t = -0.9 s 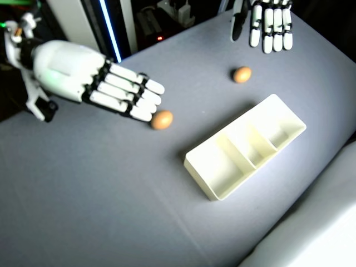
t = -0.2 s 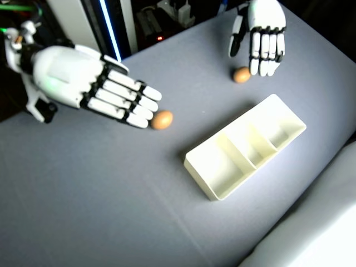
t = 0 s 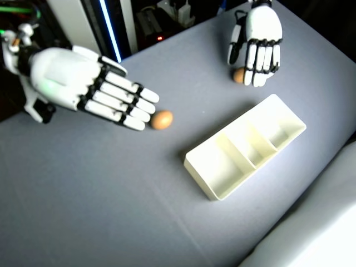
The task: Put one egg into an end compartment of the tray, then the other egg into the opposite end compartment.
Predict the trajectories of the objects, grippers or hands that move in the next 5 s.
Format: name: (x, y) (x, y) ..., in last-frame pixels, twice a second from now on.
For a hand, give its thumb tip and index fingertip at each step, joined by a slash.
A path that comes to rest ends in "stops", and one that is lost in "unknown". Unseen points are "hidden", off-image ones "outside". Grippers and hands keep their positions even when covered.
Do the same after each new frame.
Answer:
brown egg: (242, 75) (240, 71) (252, 68) (271, 88) (278, 115) (276, 135) stops
brown egg: (162, 120) (162, 120) (162, 120) (162, 120) (162, 120) (162, 120) hidden hidden hidden hidden (212, 154)
left robot hand: (126, 74)/(158, 99) (125, 75)/(157, 99) (125, 75)/(157, 99) (127, 76)/(158, 99) (133, 85)/(165, 101) (142, 99)/(175, 103) (154, 112)/(177, 116) (172, 105)/(194, 104) (218, 125)/(242, 129) (228, 133)/(260, 146) (219, 72)/(262, 83)
right robot hand: (230, 63)/(247, 85) (230, 69)/(243, 82) (243, 70)/(257, 82) (258, 89)/(276, 101) (265, 87)/(290, 100) (268, 61)/(303, 76) (264, 45)/(288, 60) (253, 38)/(273, 53) (249, 37)/(267, 52) (250, 38)/(269, 53) (253, 31)/(280, 40)

